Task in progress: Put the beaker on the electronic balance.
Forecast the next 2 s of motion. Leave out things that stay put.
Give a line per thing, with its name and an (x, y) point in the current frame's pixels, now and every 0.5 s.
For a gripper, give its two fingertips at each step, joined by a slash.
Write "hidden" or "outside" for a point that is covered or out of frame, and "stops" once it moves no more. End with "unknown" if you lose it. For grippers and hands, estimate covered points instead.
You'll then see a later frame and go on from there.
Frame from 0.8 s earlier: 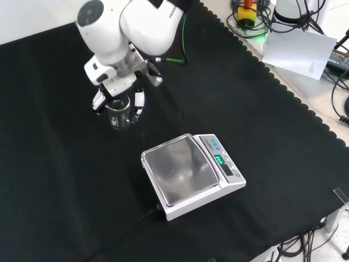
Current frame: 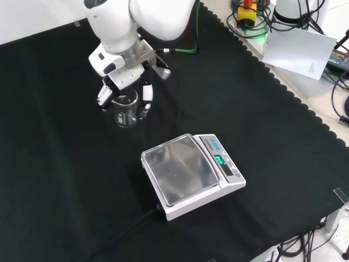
clear glass beaker: (125, 108) (153, 126) (181, 145) (181, 148) (181, 152)
robot gripper: (106, 110)/(141, 118) (135, 132)/(170, 135) (166, 155)/(197, 149) (165, 159)/(198, 151) (163, 164)/(199, 153)

